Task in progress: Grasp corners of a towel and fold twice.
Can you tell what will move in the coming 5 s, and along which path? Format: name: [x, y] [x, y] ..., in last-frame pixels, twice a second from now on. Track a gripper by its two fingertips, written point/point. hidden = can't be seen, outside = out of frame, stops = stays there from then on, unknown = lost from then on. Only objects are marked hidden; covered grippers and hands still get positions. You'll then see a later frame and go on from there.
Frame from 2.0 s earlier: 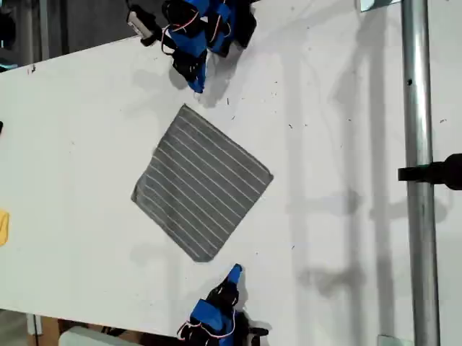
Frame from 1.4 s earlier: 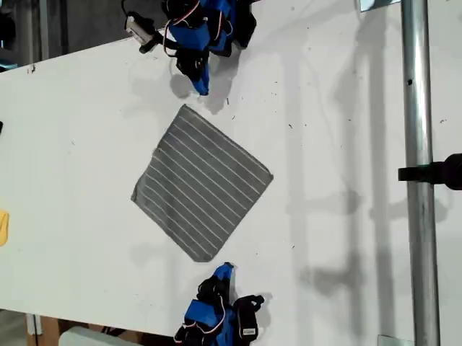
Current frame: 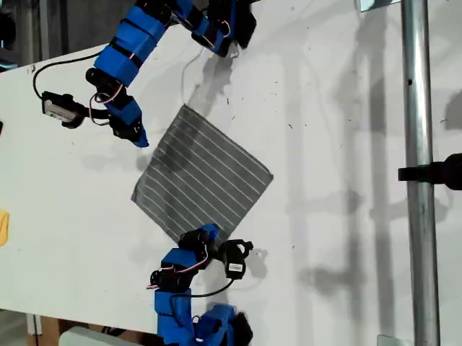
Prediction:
grey striped towel: [199, 183] [199, 183] [199, 183] [201, 182] [217, 190] [221, 193] stops
robot's left gripper: [215, 224]/[215, 224] [225, 213]/[225, 213] [228, 209]/[228, 209] [232, 208]/[232, 208] [235, 234]/[235, 234] [232, 239]/[232, 239] [227, 246]/[227, 246] [236, 262]/[236, 262] [238, 260]/[238, 260] [240, 255]/[240, 255] [241, 253]/[241, 253]
robot's right gripper: [141, 145]/[141, 145] [147, 157]/[147, 157] [165, 156]/[165, 156] [175, 152]/[175, 152] [201, 137]/[201, 136] [218, 135]/[218, 135] [194, 117]/[194, 117] [215, 102]/[206, 92] [222, 105]/[207, 90] [233, 122]/[221, 109] [232, 126]/[226, 120]

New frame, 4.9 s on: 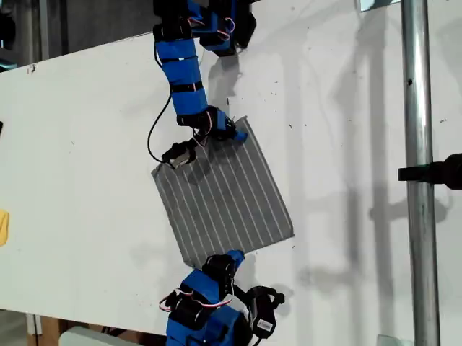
grey striped towel: [221, 195] [219, 195] [219, 195] [219, 195] [219, 195] [218, 195] [215, 195] [212, 195] [203, 197] [202, 194] [189, 197]
robot's left gripper: [241, 253]/[241, 253] [242, 253]/[242, 253] [261, 225]/[261, 225] [269, 225]/[279, 209] [279, 223]/[285, 213] [283, 217]/[283, 217] [284, 216]/[284, 215] [254, 222]/[254, 222] [198, 231]/[198, 230] [203, 243]/[203, 242] [185, 249]/[185, 249]
robot's right gripper: [232, 125]/[224, 116] [232, 129]/[232, 129] [232, 130]/[232, 130] [233, 130]/[232, 130] [234, 130]/[233, 130] [234, 130]/[234, 130] [243, 125]/[243, 125] [210, 146]/[210, 145] [160, 165]/[160, 165] [169, 147]/[169, 147] [151, 152]/[151, 152]

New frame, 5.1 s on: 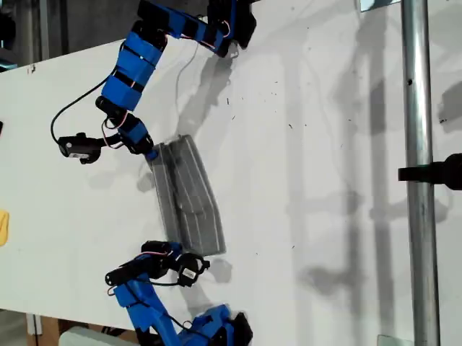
grey striped towel: [187, 197] [188, 194] [189, 190] [189, 187] [189, 187] [189, 187] [189, 187] [189, 188] [191, 189] [193, 188] [202, 136]
robot's left gripper: [181, 251]/[181, 250] [200, 255]/[200, 255] [206, 249]/[206, 248] [206, 251]/[211, 228] [208, 277]/[208, 254] [242, 283]/[243, 263] [256, 279]/[256, 279] [250, 273]/[250, 273] [250, 273]/[250, 273] [250, 274]/[250, 273] [247, 272]/[247, 271]
robot's right gripper: [149, 153]/[149, 153] [160, 148]/[160, 148] [172, 141]/[172, 141] [173, 133]/[169, 122] [168, 105]/[166, 83] [188, 87]/[192, 62] [197, 86]/[202, 64] [177, 105]/[179, 78] [177, 126]/[176, 101] [181, 147]/[181, 146] [180, 95]/[180, 94]

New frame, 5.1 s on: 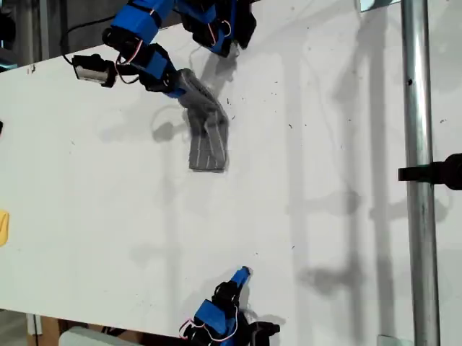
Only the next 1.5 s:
grey striped towel: [205, 123] [207, 128] [209, 133] [210, 137]
robot's right gripper: [182, 85]/[182, 84] [195, 131]/[195, 131] [175, 146]/[176, 124] [192, 99]/[192, 98]

